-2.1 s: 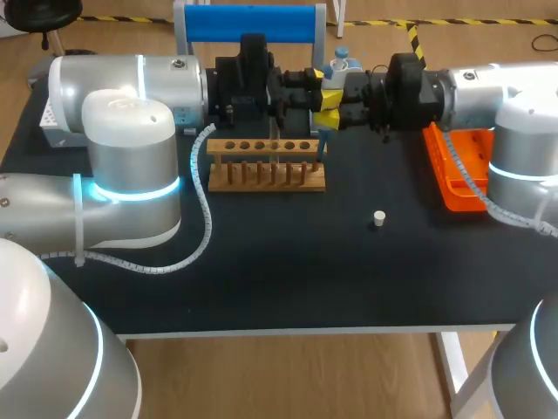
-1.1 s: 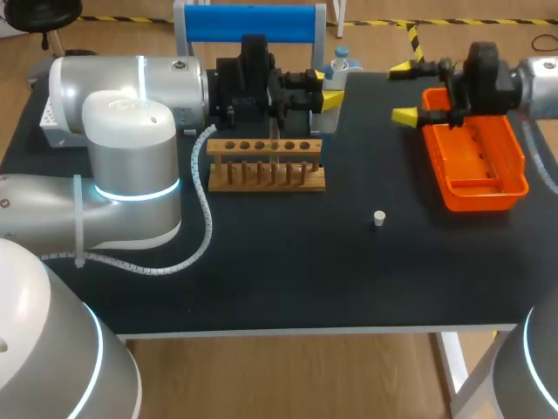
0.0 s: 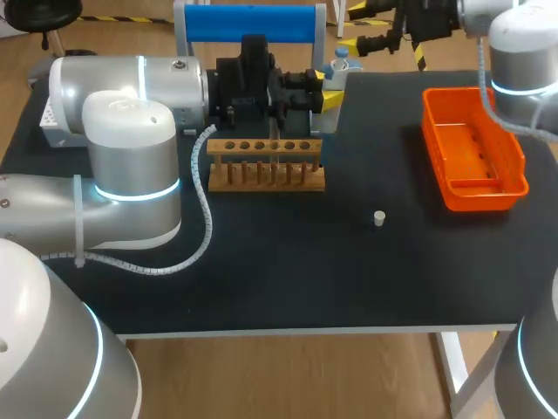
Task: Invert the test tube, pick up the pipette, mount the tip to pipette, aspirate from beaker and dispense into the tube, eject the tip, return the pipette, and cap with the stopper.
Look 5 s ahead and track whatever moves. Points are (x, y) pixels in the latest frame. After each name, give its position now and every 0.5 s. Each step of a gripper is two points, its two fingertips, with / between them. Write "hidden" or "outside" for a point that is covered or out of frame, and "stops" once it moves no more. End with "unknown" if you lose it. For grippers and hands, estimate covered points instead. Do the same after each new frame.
white and blue pipette: (331, 101) (331, 101) (331, 101) (327, 101) (315, 99) (303, 97) (228, 90) (211, 76) (209, 55) (206, 44) (203, 38)
robot's left gripper: (340, 83)/(343, 93) (340, 83)/(343, 93) (340, 83)/(343, 93) (340, 83)/(343, 93) (340, 83)/(343, 93) (312, 78)/(317, 87) (234, 72)/(242, 80) (213, 57)/(222, 63) (211, 31)/(221, 36) (207, 20)/(217, 24) (204, 13)/(214, 17)
robot's right gripper: (336, 46)/(344, 17) (315, 45)/(323, 16) (305, 43)/(314, 15) stops

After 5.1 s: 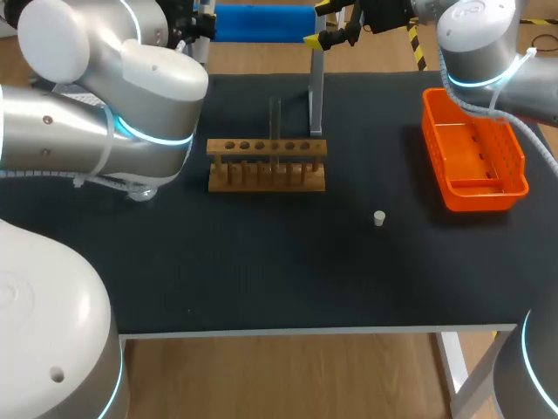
robot's left gripper: (202, 13)/(213, 17) (201, 12)/(211, 15) (199, 13)/(210, 16) (200, 14)/(210, 17) (199, 14)/(210, 17) (199, 17)/(210, 19) (200, 19)/(210, 21) (200, 18)/(210, 20) (200, 18)/(211, 20) (204, 20)/(215, 23) (192, 18)/(227, 25)

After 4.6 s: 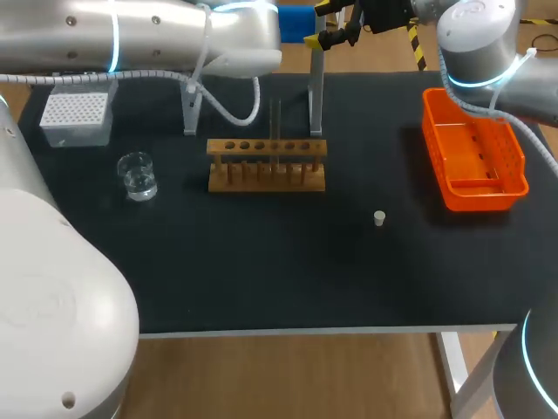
robot's left gripper: (203, 21)/(215, 23) (191, 16)/(230, 24) (206, 3)/(246, 12) (236, 16)/(270, 35) (254, 49)/(275, 80) (260, 76)/(275, 106) (273, 86)/(285, 116) (282, 98)/(291, 127) (287, 105)/(294, 134) (288, 103)/(294, 132) (290, 107)/(296, 136)

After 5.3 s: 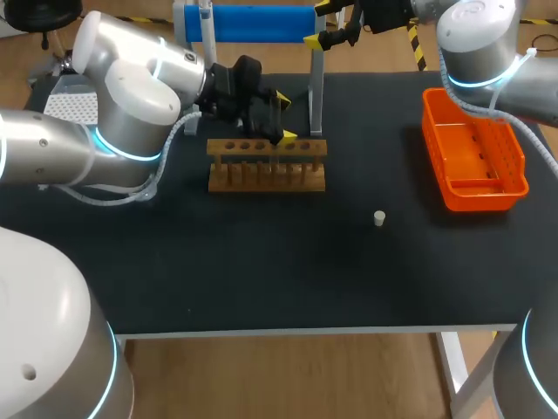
robot's right gripper: (303, 42)/(312, 14) (309, 55)/(316, 26) (369, 113)/(377, 84) (405, 172)/(419, 140) (408, 215)/(426, 183) (406, 215)/(424, 183) (404, 221)/(421, 190) (391, 228)/(406, 198) (380, 229)/(393, 204) (377, 228)/(388, 209) (373, 226)/(383, 209)

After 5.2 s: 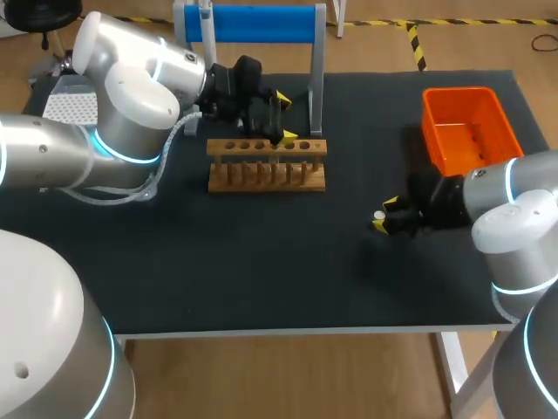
small white stopper: (379, 218) (379, 218) (379, 218) (379, 218) (379, 218) (379, 218) (379, 218) (379, 218) (379, 218) (378, 216) (376, 195)
robot's right gripper: (373, 225)/(381, 210) (371, 223)/(379, 209) (369, 224)/(376, 211) (369, 223)/(376, 212) (371, 223)/(376, 213) (372, 222)/(376, 215) (373, 223)/(378, 215) (372, 221)/(377, 212) (370, 220)/(375, 212) (371, 219)/(374, 213) (369, 202)/(372, 196)

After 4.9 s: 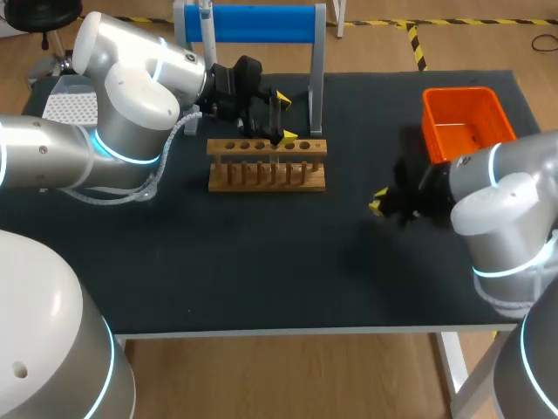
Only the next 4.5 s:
small white stopper: (378, 205) (368, 132) (375, 124) (368, 116) (334, 92) (316, 91) (299, 91) (282, 91) (279, 91) (277, 89)
robot's right gripper: (370, 208)/(373, 203) (359, 135)/(362, 128) (367, 127)/(369, 120) (360, 119)/(362, 113) (325, 95)/(326, 89) (293, 83)/(293, 77) (280, 87)/(280, 81) (275, 96)/(274, 90) (272, 97)/(272, 91) (270, 93)/(270, 86)

